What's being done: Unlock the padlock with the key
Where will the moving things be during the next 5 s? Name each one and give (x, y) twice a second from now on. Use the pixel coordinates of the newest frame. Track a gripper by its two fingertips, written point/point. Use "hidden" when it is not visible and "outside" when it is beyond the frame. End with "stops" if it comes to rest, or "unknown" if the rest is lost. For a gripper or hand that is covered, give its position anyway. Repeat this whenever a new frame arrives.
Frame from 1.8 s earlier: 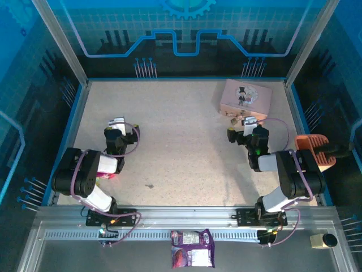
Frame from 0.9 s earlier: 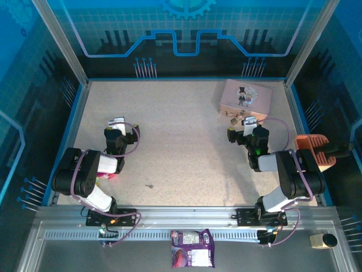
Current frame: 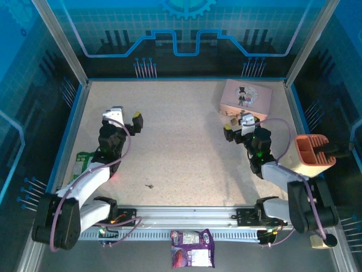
robot's left gripper: (116, 113)/(137, 113) (100, 118)/(118, 108) (118, 140)/(135, 132) (99, 147)/(119, 140) (92, 152)/(112, 144) (92, 152)/(113, 144) (93, 153)/(114, 145) (93, 153)/(114, 145) (100, 152)/(120, 145) (129, 150)/(144, 142) (144, 153)/(157, 146)
robot's right gripper: (228, 125)/(247, 118) (242, 102)/(262, 104) (212, 138)/(230, 134) (162, 179)/(179, 170) (145, 188)/(155, 183) (148, 189)/(155, 185) (149, 188)/(154, 186) (151, 186)/(151, 186) (157, 185)/(158, 185) (175, 166)/(175, 166) (177, 161)/(177, 161)

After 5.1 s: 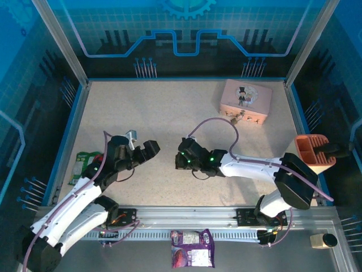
small metal key: hidden hidden hidden hidden hidden (196, 141) (201, 140) (207, 145) stops
robot's left gripper: (146, 154)/(159, 146) (175, 146)/(184, 152) (193, 146)/(195, 153) (194, 146)/(196, 151) (195, 148)/(195, 149) (195, 141)/(195, 141) (199, 138)/(199, 138) (204, 143)/(204, 143) (207, 143)/(207, 143) stops
robot's right gripper: (178, 159)/(178, 159) (198, 136)/(198, 136) (199, 138)/(200, 138) (196, 141)/(196, 141) (195, 141)/(196, 141) (199, 140)/(206, 141) (216, 148)/(222, 152) (211, 146)/(213, 150) stops

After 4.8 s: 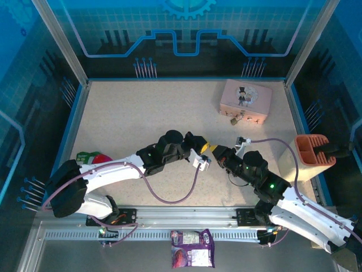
small metal key: (210, 145) (207, 145) (204, 145) (202, 145) (201, 145) (200, 145) (199, 144) (199, 144) (199, 145) (199, 145) (214, 140)
robot's left gripper: (209, 142)/(208, 143) (195, 122)/(200, 135) (193, 128)/(199, 135) (199, 136)/(202, 140) (201, 140)/(202, 142) (201, 141)/(202, 141) (198, 137)/(198, 137) (199, 139)/(199, 139) (199, 140)/(199, 140) (199, 140)/(199, 140) (194, 130)/(199, 135)
robot's right gripper: (211, 148)/(211, 148) (212, 145)/(212, 145) (208, 145)/(208, 145) (205, 146)/(205, 146) (202, 148)/(202, 147) (202, 147)/(202, 147) (204, 148)/(210, 144) (200, 147)/(204, 143) (199, 148)/(200, 146) (200, 147)/(200, 147) (211, 140)/(211, 140)

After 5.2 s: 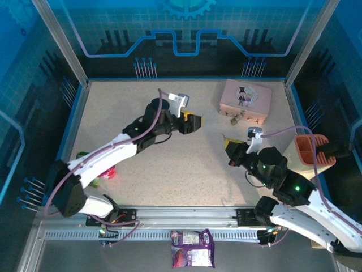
small metal key: (224, 137) (253, 144) (257, 151) (258, 153) (258, 153) (259, 154) (257, 155) (257, 155) (256, 155) stops
robot's left gripper: (193, 115)/(202, 119) (214, 120)/(224, 122) (230, 118)/(242, 120) (230, 119)/(242, 120) (232, 120)/(239, 119) (232, 120)/(239, 119) (233, 123)/(241, 124) (233, 123)/(243, 125) (234, 115)/(244, 115) (234, 116)/(242, 115) (237, 118)/(243, 117)
robot's right gripper: (226, 140)/(226, 140) (257, 148)/(257, 148) (260, 156)/(261, 156) (260, 157)/(261, 157) (261, 158)/(262, 158) (261, 159)/(261, 159) (259, 159)/(259, 159) (259, 160)/(259, 160) (258, 160)/(258, 160) stops

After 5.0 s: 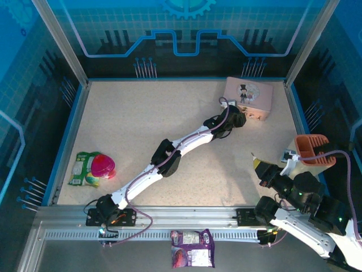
small metal key: (253, 155) (253, 155) (252, 159) (233, 164) (218, 171) (227, 175) hidden hidden (229, 177) stops
brass padlock: hidden (244, 122) (237, 126) (204, 140) (186, 155) (200, 167) (208, 168) (211, 167) (209, 166) stops
pink tin box: (247, 99) (246, 100) (243, 105) (221, 123) (202, 137) (207, 142) (213, 141) (215, 139) stops
robot's left gripper: (237, 118)/(243, 117) (242, 120)/(242, 120) (232, 125)/(233, 125) (200, 137)/(200, 137) (179, 153)/(179, 153) (194, 168)/(194, 168) (211, 163)/(211, 163) (203, 163)/(208, 165) (201, 166)/(208, 169) (207, 163)/(214, 167) (211, 166)/(212, 167)
robot's right gripper: (256, 160)/(256, 160) (256, 161)/(256, 161) (255, 163)/(255, 163) (236, 168)/(236, 168) (219, 174)/(219, 174) (229, 177)/(229, 177) (232, 178)/(233, 178) (231, 178)/(232, 178) (229, 180)/(229, 180) stops

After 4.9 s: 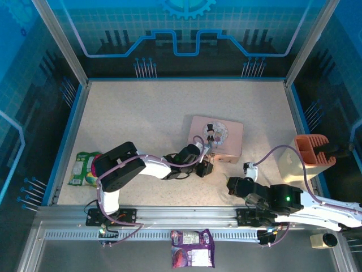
small metal key: (227, 178) (226, 176) (221, 176) (210, 176) (203, 177) (199, 176) (197, 175) (196, 174) stops
brass padlock: (210, 164) (209, 159) (187, 141) (182, 156) (191, 162) (193, 163) stops
pink tin box: (215, 139) (215, 135) (197, 120) (186, 130) (189, 135) stops
robot's left gripper: (211, 166)/(213, 167) (208, 160)/(209, 160) (185, 140)/(186, 140) (181, 155)/(182, 155) (190, 160)/(190, 160) (193, 162)/(193, 162) stops
robot's right gripper: (229, 180)/(229, 180) (228, 181)/(229, 181) (224, 180)/(224, 180) (214, 179)/(214, 179) (205, 180)/(205, 180) (200, 177)/(201, 178) (200, 177)/(200, 177) (199, 177)/(199, 177) stops

